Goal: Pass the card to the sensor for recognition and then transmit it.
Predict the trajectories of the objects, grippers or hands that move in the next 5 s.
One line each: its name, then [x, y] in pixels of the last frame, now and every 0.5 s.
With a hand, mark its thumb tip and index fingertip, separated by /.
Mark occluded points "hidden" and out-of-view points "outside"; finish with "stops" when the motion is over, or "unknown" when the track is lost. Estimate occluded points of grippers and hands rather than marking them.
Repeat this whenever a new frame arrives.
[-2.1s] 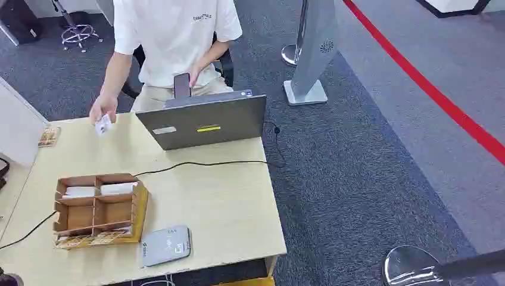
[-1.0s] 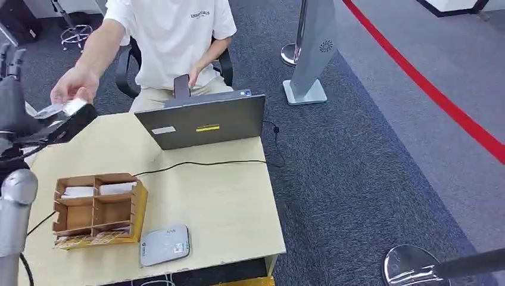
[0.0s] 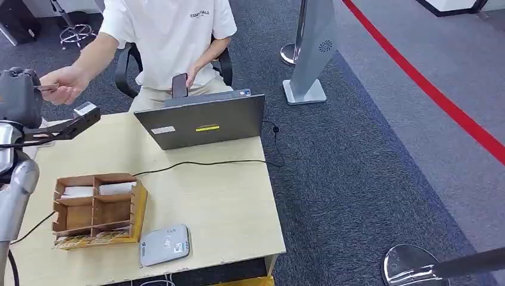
white card: [45, 88] [78, 100] [112, 113] [145, 126] [152, 163] [159, 201] [163, 231] [159, 235] [155, 239] [157, 239] [162, 242]
robot hand: [36, 90]/[33, 80] [70, 103]/[68, 93] [104, 116]/[103, 107] [137, 129]/[137, 121] [147, 166]/[147, 158] [156, 203]/[158, 194] [163, 233]/[165, 224] [159, 237]/[161, 228] [155, 240]/[156, 231] [153, 241]/[154, 233] [155, 246]/[155, 238]
human hand on the left: [41, 84]/[43, 94] outside outside outside outside outside [126, 122]/[122, 128] [123, 122]/[122, 128] stops

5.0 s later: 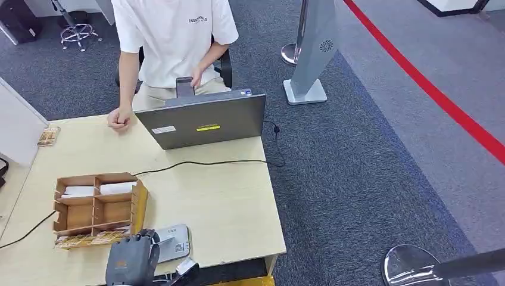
white card: [162, 242] [142, 202] [123, 162] [74, 95] [31, 62] [39, 70] [74, 95] [108, 121] [123, 131] [124, 130] [126, 129]
robot hand: [155, 246]/[155, 238] [142, 205]/[142, 197] [129, 164]/[129, 156] [69, 101]/[66, 93] [25, 68]/[20, 59] [31, 69]/[24, 48] [59, 85]/[50, 46] [88, 100]/[76, 44] [112, 146]/[100, 84] [134, 211]/[123, 153] [155, 276]/[146, 221]
human hand on the left: [122, 122]/[124, 128] [125, 123]/[127, 129] [129, 124]/[129, 130] [82, 95]/[78, 115] [31, 64]/[29, 79] [36, 69]/[33, 76] [68, 94]/[66, 101] [101, 119]/[99, 127] [118, 130]/[116, 137] [126, 130]/[121, 136] [133, 130]/[127, 136]

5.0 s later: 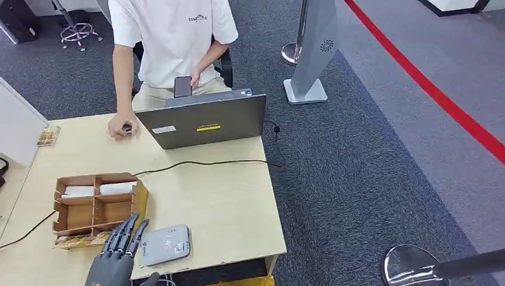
robot hand: [155, 276]/[146, 221] [141, 281]/[135, 227] [127, 285]/[123, 233] [111, 285]/[106, 234] [103, 284]/[96, 231] [91, 276]/[72, 226] [87, 276]/[66, 228] [102, 265]/[81, 219] [112, 254]/[92, 209] [112, 246]/[93, 201] [107, 244]/[88, 199]
human hand on the left: [133, 130]/[127, 136] [134, 131]/[127, 136] [133, 130]/[127, 135] [112, 113]/[112, 123] outside outside outside outside outside [103, 83]/[100, 90] [104, 136]/[97, 139]

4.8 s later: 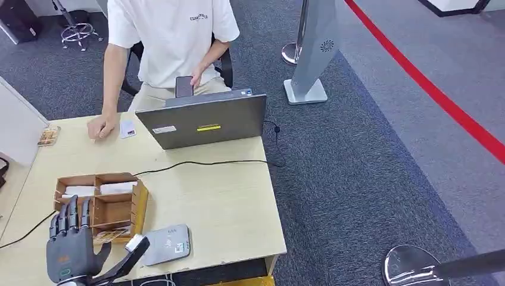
yellow patterned card packet: [107, 236] [107, 236] [107, 236] [107, 236] [107, 234] [106, 234] [104, 216] [104, 194] [68, 125] hidden hidden
robot hand: [107, 244]/[88, 199] [108, 244]/[88, 199] [108, 244]/[88, 200] [107, 244]/[88, 200] [101, 239]/[94, 216] [97, 235]/[98, 226] [97, 215]/[99, 205] [96, 192]/[99, 180] [57, 122]/[61, 110] outside outside
human hand on the left: [103, 135]/[96, 138] [105, 138]/[98, 141] [107, 141]/[100, 143] [107, 142]/[101, 144] [107, 142]/[100, 144] [107, 142]/[100, 144] [107, 143]/[100, 144] [107, 143]/[101, 144] [80, 110]/[74, 129] [31, 71]/[28, 93] [0, 53]/[0, 67]

